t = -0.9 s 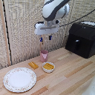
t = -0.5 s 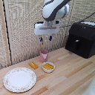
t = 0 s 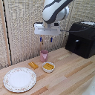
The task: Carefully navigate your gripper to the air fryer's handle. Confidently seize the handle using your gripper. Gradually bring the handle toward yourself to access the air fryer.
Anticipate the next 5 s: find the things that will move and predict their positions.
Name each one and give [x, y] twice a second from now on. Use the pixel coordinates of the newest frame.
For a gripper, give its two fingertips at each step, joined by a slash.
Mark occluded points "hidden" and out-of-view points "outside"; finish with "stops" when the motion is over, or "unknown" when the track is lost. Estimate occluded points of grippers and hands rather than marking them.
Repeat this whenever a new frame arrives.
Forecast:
gripper: [51, 41]/[42, 40] [53, 40]/[44, 39] [56, 40]/[48, 39] [57, 39]/[50, 37] [61, 39]/[54, 36] [67, 38]/[60, 37] [71, 39]/[65, 38] [74, 41]/[68, 39] [77, 43]/[72, 41] [81, 45]/[75, 43] [79, 46]/[74, 44]

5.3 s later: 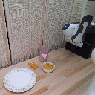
black air fryer basket with handle: [79, 46] [79, 46] [79, 46] [78, 46] [77, 47] [77, 47] [76, 47] [76, 48] [76, 48] [75, 49] [75, 49]
gripper: [78, 46]/[75, 45] [78, 46]/[75, 45] [77, 47]/[75, 46] [75, 47]/[73, 46] [73, 48]/[71, 47] [73, 49]/[70, 48] [72, 49]/[70, 48] [71, 50]/[68, 49] [71, 51]/[68, 49] [70, 51]/[67, 50] [68, 53]/[65, 51]

